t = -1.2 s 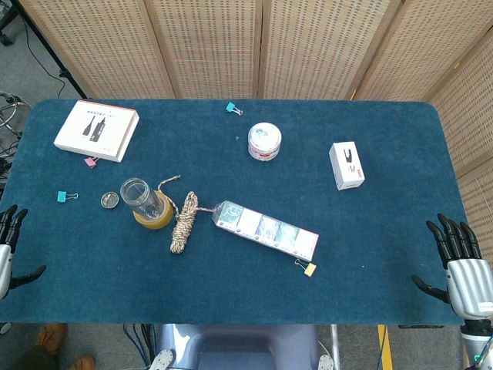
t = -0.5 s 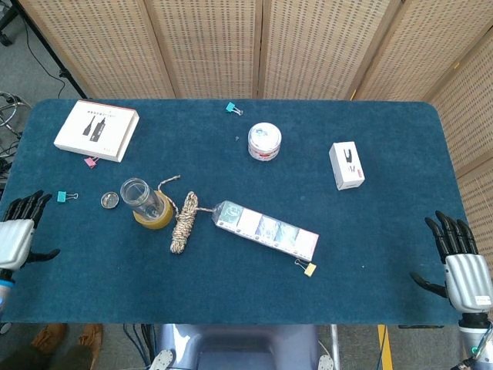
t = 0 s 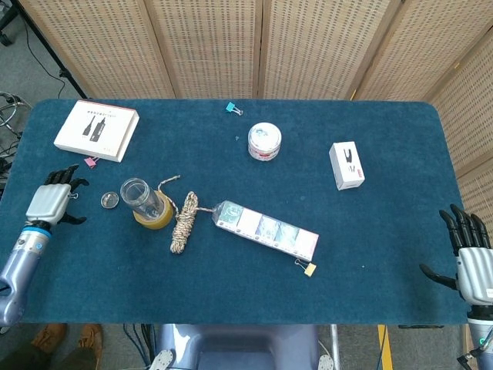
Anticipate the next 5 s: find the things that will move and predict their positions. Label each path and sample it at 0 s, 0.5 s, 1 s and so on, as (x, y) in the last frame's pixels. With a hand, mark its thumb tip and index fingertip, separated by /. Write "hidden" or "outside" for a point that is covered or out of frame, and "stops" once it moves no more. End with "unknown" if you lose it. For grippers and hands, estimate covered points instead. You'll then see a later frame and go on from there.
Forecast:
small round metal strainer: (109, 200) (109, 200) (109, 200) (109, 200) (109, 200) (103, 188) (109, 174) (122, 179) (129, 186) (131, 188) (134, 190)
left robot hand: (85, 219)/(88, 184) (107, 208)/(110, 187) (107, 202)/(109, 193) (107, 201)/(109, 196) (107, 201)/(108, 197) (99, 188)/(102, 184) (104, 174)/(107, 170) (116, 178)/(119, 175) (124, 184)/(127, 181) (125, 186)/(129, 183) (127, 187)/(134, 179)

